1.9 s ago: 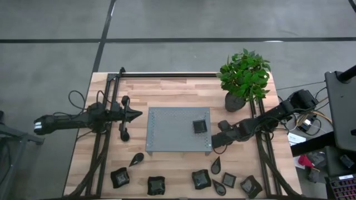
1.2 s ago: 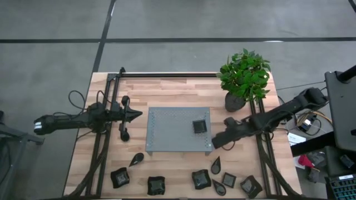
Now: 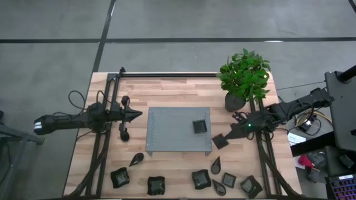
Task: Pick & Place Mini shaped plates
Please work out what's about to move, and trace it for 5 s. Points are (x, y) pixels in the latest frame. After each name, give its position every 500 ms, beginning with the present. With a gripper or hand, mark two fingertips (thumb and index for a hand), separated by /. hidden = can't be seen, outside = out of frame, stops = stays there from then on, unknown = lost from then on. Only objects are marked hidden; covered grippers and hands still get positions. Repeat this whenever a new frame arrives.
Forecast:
small black square plate: (220, 141) (212, 134) (203, 128) (200, 125) stops
robot's right gripper: (223, 138)/(223, 138) (209, 130)/(209, 130) (205, 124)/(205, 124) (205, 123)/(205, 123) (205, 121)/(205, 121) (205, 122)/(205, 122) (204, 122)/(205, 122) (206, 128)/(208, 128) (216, 153)/(216, 152) (218, 166)/(219, 165) (226, 177)/(227, 176)

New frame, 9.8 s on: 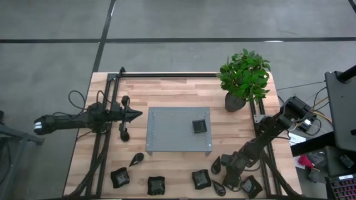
small black square plate: (230, 182) (230, 181) (231, 179) (222, 167) (213, 137) (205, 127) (202, 125) (200, 125) stops
robot's right gripper: (230, 177)/(230, 175) (230, 177)/(230, 176) (232, 176)/(232, 176) (225, 162)/(225, 162) (216, 133)/(216, 133) (209, 125)/(209, 125) (206, 123)/(206, 123) (204, 123)/(204, 123) (204, 123)/(204, 123) (204, 124)/(205, 124) (206, 126)/(207, 125)

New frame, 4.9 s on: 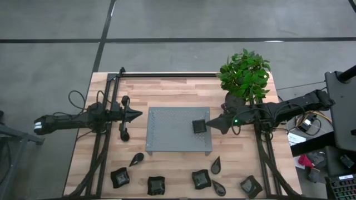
passerby's hand: outside outside outside outside outside outside outside outside outside (46, 79)/(53, 83) (30, 50)/(37, 53)
robot's right gripper: (206, 124)/(207, 123) (211, 139)/(211, 137) (226, 158)/(227, 157) (236, 172)/(238, 170) (249, 181)/(251, 179) (255, 180)/(257, 178) (255, 179)/(257, 177) (254, 180)/(256, 178) (255, 180)/(257, 178) (251, 178)/(253, 177) (245, 176)/(246, 175)

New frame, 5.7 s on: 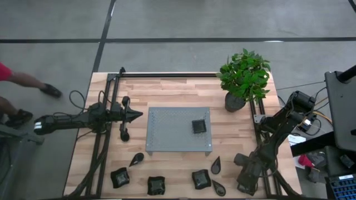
black wavy-edged plate: (248, 185) (243, 184) (221, 167) (200, 150) (182, 136) (181, 134) stops
robot's right gripper: (245, 177)/(246, 175) (244, 176)/(244, 176) (221, 161)/(221, 161) (199, 136)/(199, 136) (187, 132)/(187, 132) (186, 127)/(186, 127) (187, 128)/(187, 128) (188, 127)/(188, 127) (186, 126)/(189, 126) (190, 131)/(192, 129) (198, 155)/(199, 152)

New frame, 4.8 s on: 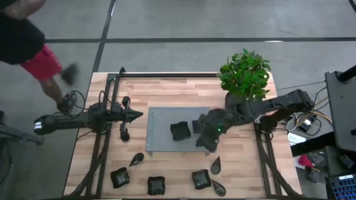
black wavy-edged plate: (201, 179) (201, 179) (201, 179) (201, 179) (201, 179) (201, 179) (201, 179) (200, 179) (198, 178) (194, 175) (186, 153)
robot's right gripper: (196, 146)/(197, 143) (203, 166)/(204, 163) (205, 171)/(205, 168) (202, 175)/(203, 172) (207, 179)/(209, 178) (209, 183)/(212, 182) (209, 182)/(212, 180) (209, 179)/(209, 179) (207, 177)/(207, 177) (205, 176)/(205, 176) (196, 152)/(196, 152)

